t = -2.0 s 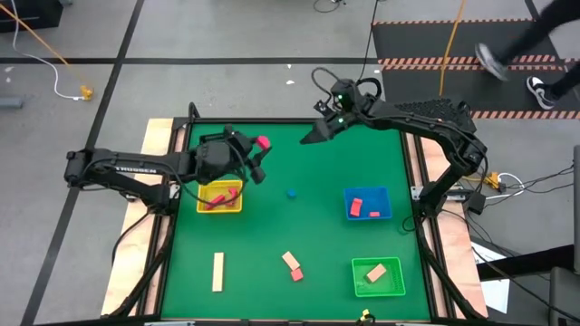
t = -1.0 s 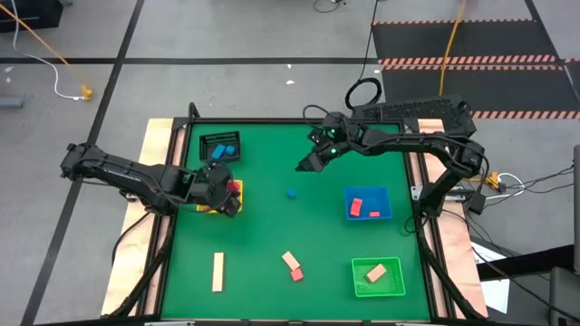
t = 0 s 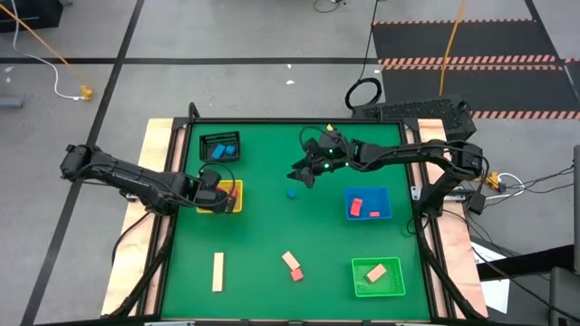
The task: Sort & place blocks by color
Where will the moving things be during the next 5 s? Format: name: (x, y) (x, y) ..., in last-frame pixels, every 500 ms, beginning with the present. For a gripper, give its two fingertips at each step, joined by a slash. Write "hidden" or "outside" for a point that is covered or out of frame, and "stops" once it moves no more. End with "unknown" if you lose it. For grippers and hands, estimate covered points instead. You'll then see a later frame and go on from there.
small blue block: (292, 194) (292, 194) (292, 194) (292, 194) hidden hidden hidden (288, 162) (278, 149) (275, 143) (275, 143)
robot's left gripper: (219, 194)/(227, 197) (213, 190)/(228, 194) (236, 187)/(248, 189) (252, 174)/(259, 176) (252, 172)/(259, 175) (251, 170)/(259, 170) (253, 163)/(260, 172) (254, 162)/(260, 177) (261, 148)/(272, 162) (264, 139)/(276, 152) (265, 137)/(278, 150)
robot's right gripper: (287, 174)/(291, 166) (288, 178)/(293, 169) (288, 192)/(292, 180) (286, 195)/(289, 182) (286, 199)/(290, 186) (289, 190)/(289, 188) (289, 171)/(289, 171) (285, 160)/(285, 160) (278, 146)/(278, 146) (277, 137)/(277, 137) (276, 138)/(276, 138)

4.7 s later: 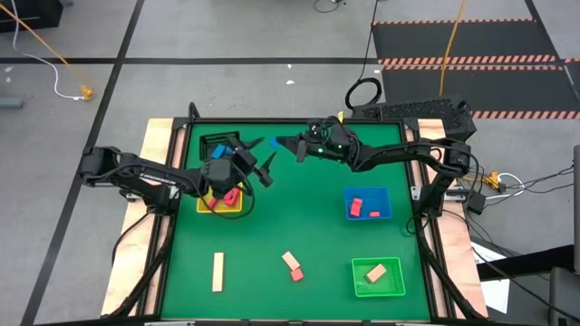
small blue block: (275, 143) (275, 142) (275, 141) (272, 139) (258, 133) (240, 125) hidden hidden hidden (210, 153) (210, 153)
robot's left gripper: (264, 138)/(277, 151) (265, 135)/(277, 148) (276, 135)/(282, 142) (277, 136)/(283, 143) (261, 126)/(268, 131) (228, 129)/(236, 132) (215, 140)/(223, 141) (209, 146)/(220, 147) (231, 142)/(243, 141) (270, 162)/(276, 165) (274, 198)/(276, 205)
robot's right gripper: (277, 137)/(277, 137) (276, 138)/(276, 138) (276, 140)/(276, 140) (278, 142)/(279, 139) (304, 128)/(309, 120) (341, 129)/(351, 120) (345, 146)/(356, 136) (344, 148)/(354, 138) (339, 152)/(348, 141) (327, 174)/(333, 161) (300, 209)/(307, 197)

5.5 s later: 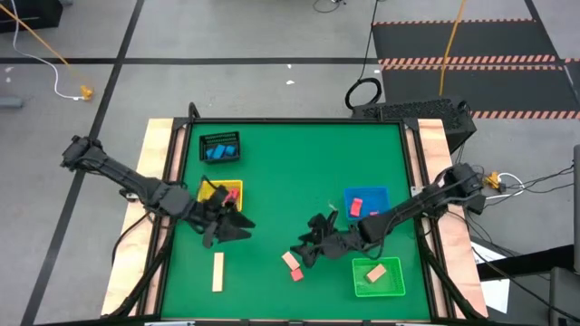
short wooden block: (291, 261) (291, 261) (291, 261) (289, 258) (288, 256) (288, 256) (289, 255) (305, 251) hidden hidden hidden
robot's left gripper: (256, 226)/(252, 236) (246, 233)/(241, 243) (242, 237)/(237, 248) (240, 239)/(235, 250) (240, 239)/(235, 251) (241, 237)/(236, 250) (242, 234)/(238, 246) (245, 228)/(242, 239) (244, 230)/(242, 241) (249, 216)/(249, 226) (252, 206)/(253, 214)
robot's right gripper: (290, 245)/(298, 237) (282, 259)/(290, 246) (284, 266)/(291, 252) (279, 266)/(286, 251) (280, 261)/(287, 246) (283, 258)/(291, 245) (287, 256)/(290, 251) (293, 249)/(297, 243) (340, 256)/(343, 250) (378, 282)/(381, 277) (381, 284)/(386, 276)

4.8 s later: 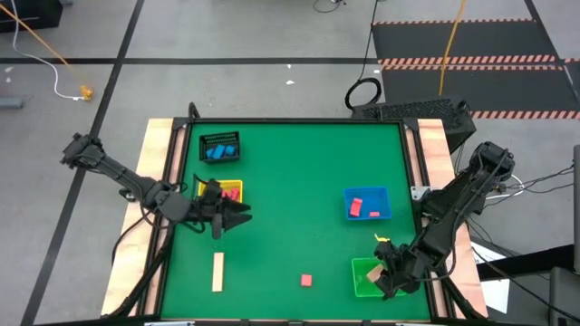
salmon red cube: (306, 280) (306, 280) (306, 280) (306, 280) (306, 280) (306, 280) (306, 280) (307, 275) (310, 264) (313, 253) hidden
robot's left gripper: (251, 208)/(252, 217) (252, 203)/(254, 212) (256, 214)/(258, 224) (254, 230)/(256, 240) (250, 240)/(250, 252) (249, 241)/(249, 253) (249, 241)/(249, 252) (250, 240)/(249, 252) (249, 240)/(249, 252) (249, 239)/(249, 252) (254, 227)/(255, 239)
robot's right gripper: (382, 282)/(385, 277) (384, 290)/(388, 279) (357, 280)/(357, 269) (324, 273)/(325, 258) (309, 283)/(307, 264) (309, 285)/(305, 267) (306, 283)/(304, 264) (306, 287)/(303, 269) (303, 284)/(302, 274) (306, 270)/(306, 262) (346, 215)/(349, 209)

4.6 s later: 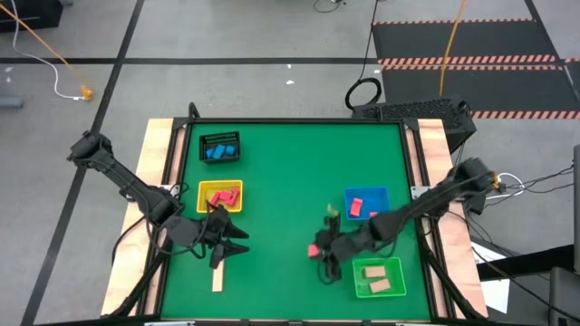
salmon red cube: (314, 251) hidden hidden hidden hidden hidden (372, 198) stops
long wooden block: (217, 272) (217, 272) (217, 272) (217, 272) (217, 272) (217, 272) (217, 271) (243, 246) (276, 215) (284, 193) (289, 177)
robot's left gripper: (249, 238)/(249, 250) (254, 226)/(256, 236) (248, 233)/(253, 239) (237, 254)/(246, 255) (214, 264)/(226, 262) (214, 261)/(227, 260) (213, 258)/(220, 258) (233, 244)/(239, 243) (274, 202)/(278, 204) (281, 172)/(283, 180) (278, 169)/(279, 181)
robot's right gripper: (310, 257)/(310, 250) (355, 209)/(358, 203) (372, 204)/(379, 199) (368, 206)/(375, 200) (359, 203)/(366, 197) (355, 187)/(360, 183) (348, 175)/(352, 169) (345, 172)/(348, 166) (334, 187)/(336, 183) (328, 178)/(324, 178) (328, 166)/(319, 169)

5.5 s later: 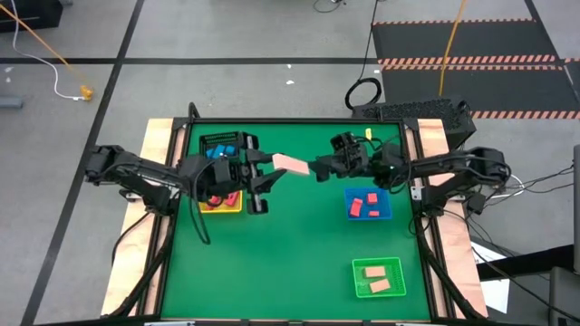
long wooden block: (291, 165) (292, 163) (293, 158) (294, 160) (295, 164) (297, 164) (321, 186) (346, 209) (370, 231) (381, 259) (388, 262)
robot's left gripper: (283, 158)/(284, 170) (282, 155)/(284, 167) (283, 150)/(286, 162) (283, 155)/(285, 167) (283, 158)/(285, 170) (287, 151)/(290, 175) (295, 152)/(297, 175) (299, 155)/(301, 171) (280, 146)/(283, 157) (255, 138)/(259, 150) (242, 151)/(243, 168)
robot's right gripper: (319, 159)/(309, 164) (309, 158)/(299, 162) (309, 163)/(302, 166) (309, 161)/(304, 163) (310, 160)/(306, 161) (313, 158)/(310, 159) (321, 155)/(320, 154) (353, 179)/(353, 178) (376, 221)/(377, 220) (385, 248)/(385, 247) (389, 255)/(389, 253)

